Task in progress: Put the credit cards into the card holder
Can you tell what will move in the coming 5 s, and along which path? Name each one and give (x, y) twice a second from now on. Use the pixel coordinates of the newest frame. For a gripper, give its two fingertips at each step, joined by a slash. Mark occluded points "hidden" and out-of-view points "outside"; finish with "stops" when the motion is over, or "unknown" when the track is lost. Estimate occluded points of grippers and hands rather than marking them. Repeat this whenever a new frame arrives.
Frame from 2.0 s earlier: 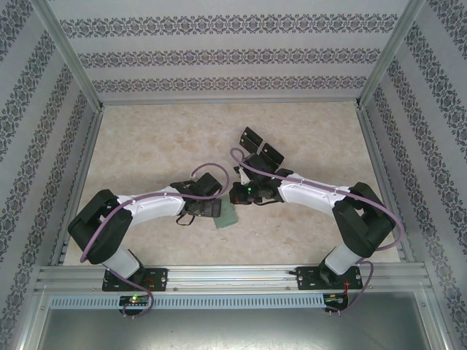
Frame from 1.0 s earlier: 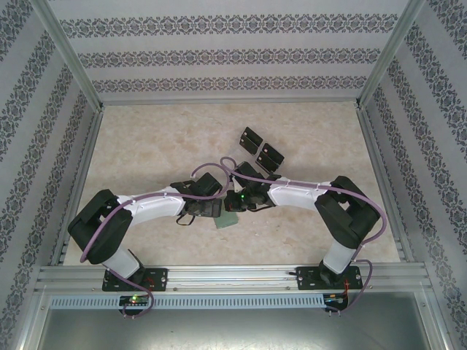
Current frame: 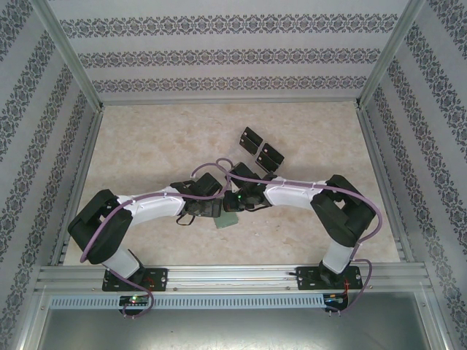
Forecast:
robot's left gripper: (189, 206)/(214, 209) (188, 206)/(213, 209) (183, 208)/(209, 208) (178, 207)/(204, 204) (180, 212)/(206, 210) stops

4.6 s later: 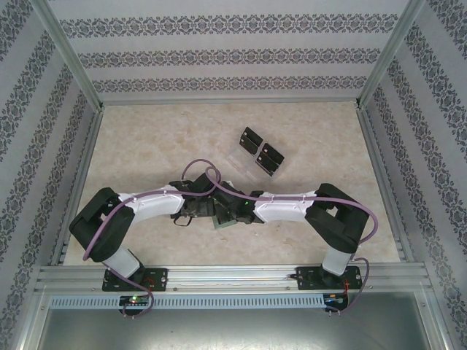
green card holder wallet: (223, 211) (223, 211) (223, 211) (225, 215) (227, 218) (227, 218) (227, 219) (227, 219) (230, 221) (239, 222) (239, 222)
robot's right gripper: (223, 213)/(224, 213) (223, 213)/(224, 213) (222, 214)/(225, 213) (223, 219)/(230, 216) (223, 222)/(232, 219) (223, 222)/(231, 220) (220, 221)/(229, 220) (220, 220)/(230, 220) (224, 223)/(233, 221) (234, 218)/(245, 217) (250, 223)/(262, 222)

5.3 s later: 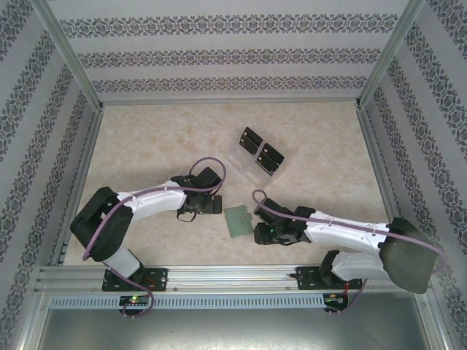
robot's right gripper: (258, 237)/(266, 237) (248, 239)/(250, 239) (249, 232)/(252, 232) (244, 212)/(254, 210) (241, 214)/(250, 211) (241, 213)/(247, 210) (242, 213)/(246, 211) (244, 212)/(245, 212) (241, 215)/(242, 215) stops

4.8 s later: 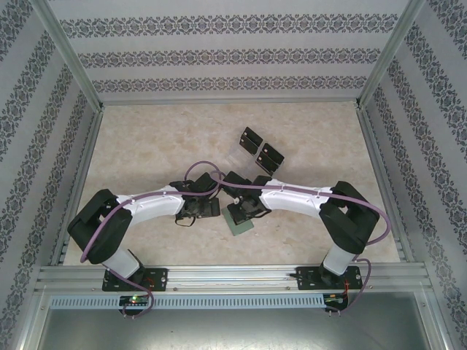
green card holder wallet: (238, 219) (238, 219) (237, 219) (237, 219) (237, 219) (237, 219) (239, 219) (244, 215) stops
robot's left gripper: (188, 213)/(213, 210) (188, 213)/(213, 211) (188, 213)/(213, 211) (188, 213)/(213, 211) (188, 213)/(213, 211) (188, 213)/(213, 211) (189, 212)/(214, 210) (193, 202)/(218, 200) (142, 165)/(170, 158) (116, 177)/(145, 173) (128, 175)/(155, 173)
robot's right gripper: (240, 216)/(240, 216) (240, 217)/(240, 216) (239, 216)/(239, 216) (238, 217)/(238, 217) (238, 217)/(239, 217) (239, 217)/(240, 217) (240, 217)/(241, 217) (231, 200)/(250, 200) (292, 146)/(316, 156) (322, 164)/(347, 173) (313, 165)/(339, 171)

